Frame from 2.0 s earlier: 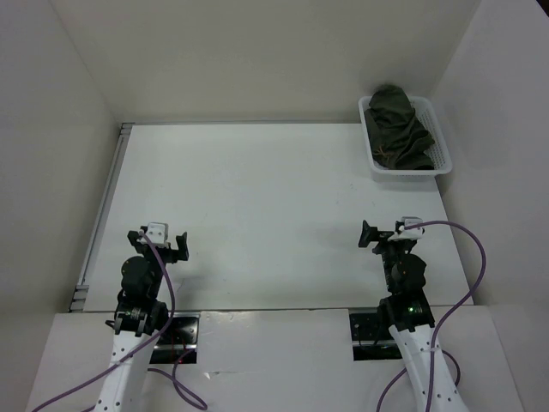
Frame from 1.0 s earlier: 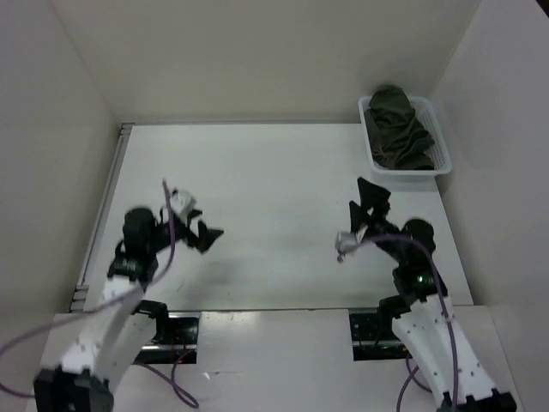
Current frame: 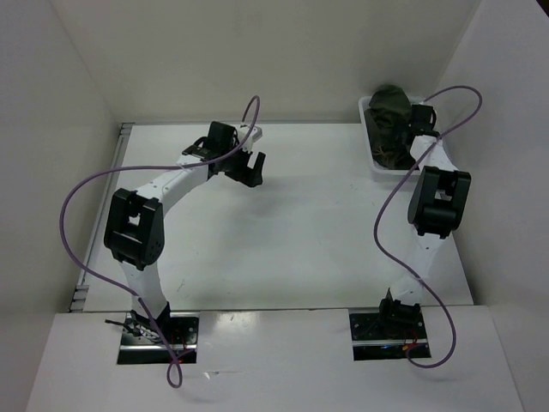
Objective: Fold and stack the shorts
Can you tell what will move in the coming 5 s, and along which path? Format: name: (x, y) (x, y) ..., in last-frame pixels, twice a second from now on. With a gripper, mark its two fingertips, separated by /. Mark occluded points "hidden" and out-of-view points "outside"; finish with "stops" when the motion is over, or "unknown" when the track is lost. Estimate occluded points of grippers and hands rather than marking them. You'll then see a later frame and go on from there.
dark green shorts: (397, 131) (390, 112) (371, 62) (283, 131) (255, 182) (255, 182) (255, 182) (255, 179) (240, 145) (258, 204) (258, 214)
robot's left gripper: (242, 172)/(262, 182) (240, 171)/(261, 182) (211, 142)/(239, 153) (140, 147)/(173, 150) (151, 169)/(180, 173) (178, 201)/(201, 204) (192, 192)/(213, 196) (214, 188)/(214, 188) (180, 120)/(180, 120) (195, 218)/(216, 229) (181, 240)/(204, 250)
robot's right gripper: (391, 148)/(413, 156) (401, 141)/(401, 141) outside (260, 16)/(274, 12) (225, 118)/(256, 105) (260, 158)/(280, 158) (262, 168)/(280, 172) (273, 169)/(273, 169) (282, 90)/(282, 90) (309, 186)/(323, 172) (320, 228)/(328, 203)

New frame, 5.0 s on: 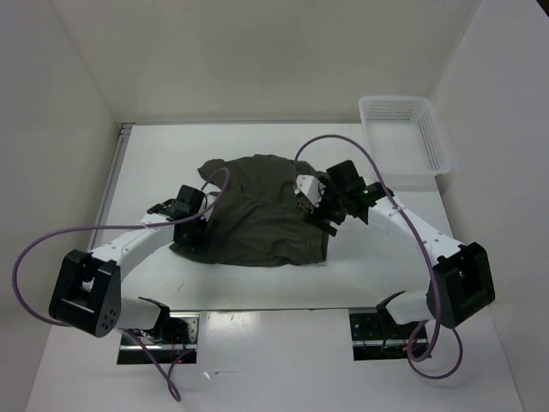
dark green shorts: (258, 214) (259, 214) (257, 203) (234, 91) (234, 168) (250, 205) (254, 214) (255, 215) (255, 207) stops
robot's left gripper: (181, 240)/(204, 250) (177, 247)/(197, 256) (190, 242)/(190, 242) (150, 75)/(150, 75) (177, 227)/(186, 231) (176, 238)/(193, 245) (180, 199)/(196, 201) (192, 213)/(192, 213) (175, 184)/(192, 188) (179, 247)/(192, 252) (183, 264)/(183, 264)
robot's right gripper: (320, 228)/(328, 203) (313, 270)/(310, 247) (308, 239)/(308, 239) (303, 56)/(303, 56) (305, 196)/(305, 196) (326, 236)/(326, 236) (334, 249)/(334, 249) (334, 249)/(334, 249) (333, 247)/(333, 247) (334, 254)/(332, 246) (315, 238)/(315, 215)

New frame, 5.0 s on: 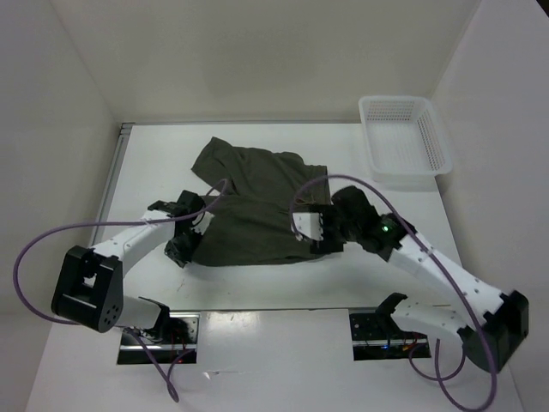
robot's left gripper: (183, 265)/(183, 265) (186, 231)/(196, 234) (204, 147)/(220, 150) (212, 164)/(214, 165) (192, 182)/(198, 183) (181, 135)/(197, 137) (197, 155)/(214, 157) (210, 157)/(210, 157) (211, 159)/(211, 159) (214, 161)/(214, 161) (205, 129)/(205, 129)
robot's right gripper: (319, 241)/(319, 217) (308, 234)/(312, 223) (294, 161)/(305, 156) (307, 155)/(320, 153) (309, 162)/(319, 161) (304, 159)/(318, 157) (302, 162)/(315, 161) (305, 174)/(318, 173) (306, 172)/(322, 166) (316, 182)/(317, 182) (317, 149)/(317, 149)

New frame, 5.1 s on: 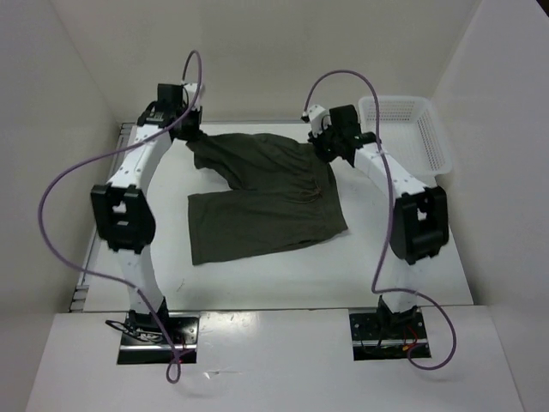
dark green shorts: (264, 197) (260, 223) (268, 226) (269, 226) (271, 219) (275, 210) (274, 230) (275, 230) (278, 232) (283, 237) (288, 239)
robot's left gripper: (201, 137)/(201, 137) (192, 201)/(192, 201) (192, 253)/(201, 256) (194, 224)/(208, 229) (198, 234)/(198, 234) (199, 164)/(199, 164) (198, 244)/(204, 247) (196, 253)/(203, 256) (198, 246)/(208, 251) (202, 249)/(210, 254) (208, 237)/(222, 243)
robot's right gripper: (317, 154)/(317, 154) (323, 204)/(323, 204) (329, 217)/(329, 217) (330, 219)/(330, 219) (329, 214)/(329, 214) (329, 167)/(329, 167) (333, 225)/(336, 216) (317, 226)/(323, 207) (329, 226)/(329, 226) (348, 273)/(345, 261) (329, 238)/(332, 213)

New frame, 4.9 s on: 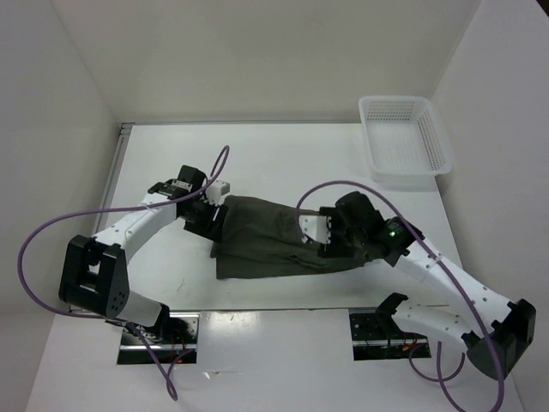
dark green shorts: (287, 239) (288, 239) (288, 239) (287, 235) (277, 215) (268, 201) (268, 203) (268, 204) (282, 207) (288, 222) (290, 224)
robot's left gripper: (206, 236)/(221, 241) (209, 254)/(222, 259) (222, 257)/(222, 258) (221, 252)/(221, 252) (210, 216)/(210, 216) (203, 211)/(203, 211) (202, 219)/(202, 219) (202, 219)/(202, 219) (203, 192)/(203, 192) (211, 249)/(214, 251) (212, 238)/(224, 243)
robot's right gripper: (333, 245)/(334, 220) (352, 232)/(364, 219) (362, 238)/(375, 226) (359, 258)/(366, 246) (331, 214)/(333, 212) (319, 193)/(335, 186) (322, 225)/(337, 221) (325, 225)/(326, 225) (341, 187)/(341, 187) (358, 220)/(360, 219) (364, 194)/(377, 183)

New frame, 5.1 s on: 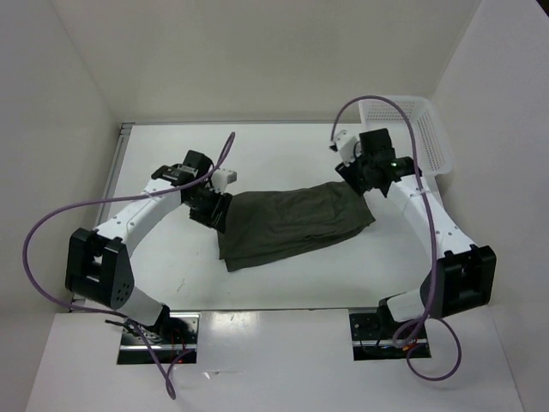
dark green shorts: (291, 224) (290, 223) (288, 220) (287, 216) (288, 216) (290, 217) (288, 215) (283, 204) (287, 198) (286, 198) (291, 194)
robot's left gripper: (213, 227)/(225, 231) (220, 211)/(232, 216) (220, 204)/(231, 208) (208, 187)/(222, 191) (206, 230)/(219, 234) (208, 233)/(222, 239) (208, 232)/(222, 238) (210, 225)/(224, 231) (220, 196)/(236, 203) (266, 188)/(278, 194) (266, 181)/(280, 188)
robot's right gripper: (354, 186)/(364, 176) (295, 223)/(295, 223) (303, 241)/(303, 241) (307, 175)/(324, 165) (348, 216)/(372, 221) (347, 225)/(369, 232) (351, 220)/(353, 221) (344, 190)/(347, 189) (347, 181)/(350, 180) (348, 180)/(351, 179) (358, 175)/(361, 175)

